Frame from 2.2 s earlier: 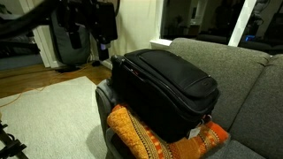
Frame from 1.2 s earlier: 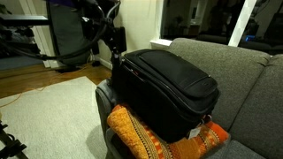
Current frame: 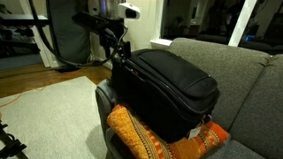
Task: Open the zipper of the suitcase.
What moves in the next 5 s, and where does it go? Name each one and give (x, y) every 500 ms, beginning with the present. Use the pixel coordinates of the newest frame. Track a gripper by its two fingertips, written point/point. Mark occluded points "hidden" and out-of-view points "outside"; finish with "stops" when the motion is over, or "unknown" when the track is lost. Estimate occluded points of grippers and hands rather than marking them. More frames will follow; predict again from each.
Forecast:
gripper: (123, 66)/(109, 58) (126, 67)/(114, 59) (122, 66)/(111, 58) (123, 66)/(113, 58) (125, 68)/(116, 61) (122, 67)/(118, 64) (119, 65)/(117, 64) (119, 64)/(117, 63) (118, 64)/(116, 63) (120, 65)/(118, 64) (125, 68)/(123, 67)

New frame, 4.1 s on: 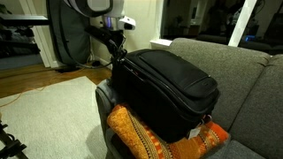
metal zipper pull: (121, 62) (123, 64) (125, 66) (129, 68) (132, 69) stops
gripper: (118, 64)/(117, 63) (121, 66)/(119, 65) (126, 69)/(124, 68) (130, 72)/(129, 71) (145, 83)/(143, 81) (144, 83)/(137, 78) (138, 74)/(126, 65) (134, 73)/(122, 65) (130, 72)/(121, 67) (134, 73)/(126, 69) (136, 74)/(128, 71)

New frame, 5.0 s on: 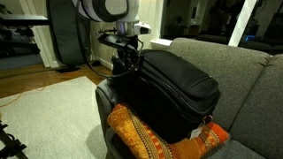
metal zipper pull: (132, 69) (133, 69) (134, 70) (135, 71) (142, 76) (150, 81) (157, 86) (163, 88) (166, 89) stops
gripper: (136, 74)/(128, 71) (131, 71)/(128, 70) (131, 72)/(128, 70) (134, 73)/(131, 72) (139, 77)/(136, 75) (151, 84)/(147, 82) (159, 92)/(156, 89) (167, 97)/(164, 95) (185, 114)/(180, 111) (188, 117)/(180, 111) (164, 102)/(148, 90)

